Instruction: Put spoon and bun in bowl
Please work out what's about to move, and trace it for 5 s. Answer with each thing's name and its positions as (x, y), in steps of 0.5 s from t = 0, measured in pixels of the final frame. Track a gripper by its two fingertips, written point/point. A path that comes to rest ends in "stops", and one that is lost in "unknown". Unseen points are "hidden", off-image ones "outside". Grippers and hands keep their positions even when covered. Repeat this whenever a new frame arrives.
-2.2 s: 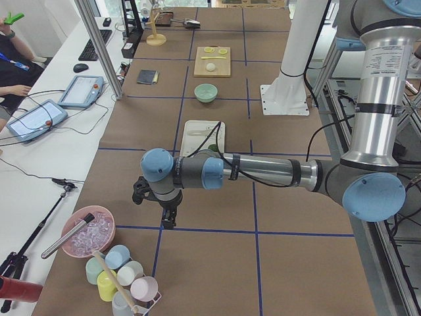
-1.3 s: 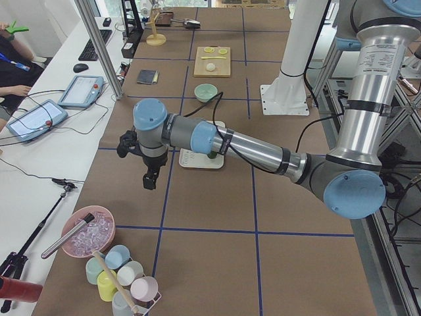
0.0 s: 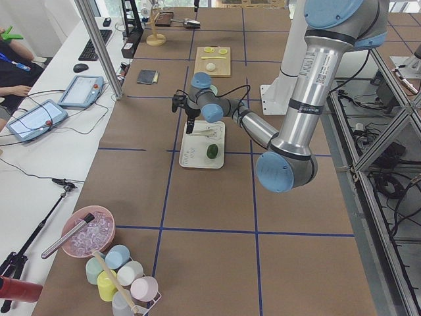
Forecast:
white spoon: (201, 132) (201, 132) (201, 132) (201, 132) (198, 123) (193, 112) (190, 102) (190, 98) (191, 95) (192, 92) (194, 91)
robot's left gripper: (188, 133)/(189, 120) (194, 137)/(196, 125) (197, 139)/(199, 128) (198, 136)/(198, 133) (196, 131)/(197, 129) (190, 118)/(190, 116) (187, 104)/(186, 102) (188, 99)/(187, 97) (190, 96)/(189, 94) (191, 95)/(191, 93) (194, 93)/(193, 90)
robot's right gripper: (197, 13)/(199, 9) (198, 18)/(200, 14) (199, 19)/(200, 15) (199, 20)/(200, 16) (198, 23)/(200, 19) (199, 37)/(201, 32) (205, 53)/(207, 47) (211, 66)/(212, 59) (212, 70)/(213, 63) (212, 69)/(212, 66) (211, 65)/(211, 64)

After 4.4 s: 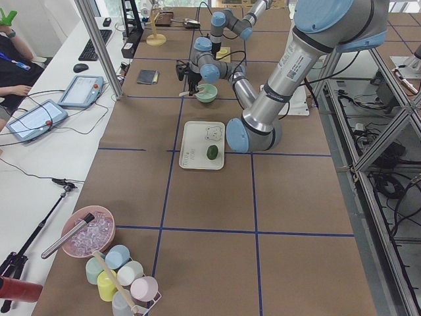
robot's left gripper: (191, 96)/(190, 93) (193, 93)/(192, 91) (195, 91)/(195, 88) (197, 93)/(194, 84) (191, 96)/(189, 83) (177, 107)/(180, 96) (161, 120)/(168, 109) (154, 131)/(163, 121) (146, 149)/(157, 137) (146, 179)/(160, 163) (159, 206)/(171, 185)
robot's right gripper: (212, 70)/(213, 65) (211, 66)/(212, 65) (210, 61)/(210, 60) (208, 60)/(208, 59) (205, 63)/(206, 62) (204, 76)/(204, 75) (205, 88)/(205, 86) (205, 89)/(206, 83) (206, 78)/(207, 70) (201, 49)/(201, 41) (196, 19)/(195, 12)

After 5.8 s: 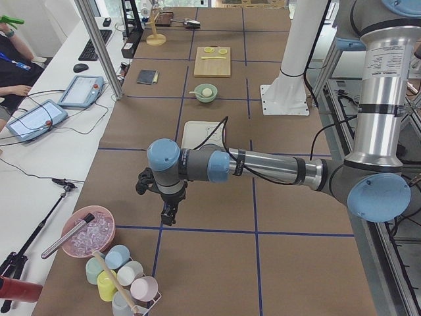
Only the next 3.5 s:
robot's left gripper: (172, 221)/(182, 199) (177, 226)/(186, 203) (182, 230)/(190, 207) (183, 232)/(191, 209) (183, 232)/(191, 209) (183, 232)/(190, 209) (183, 232)/(187, 208) (183, 232)/(186, 208)

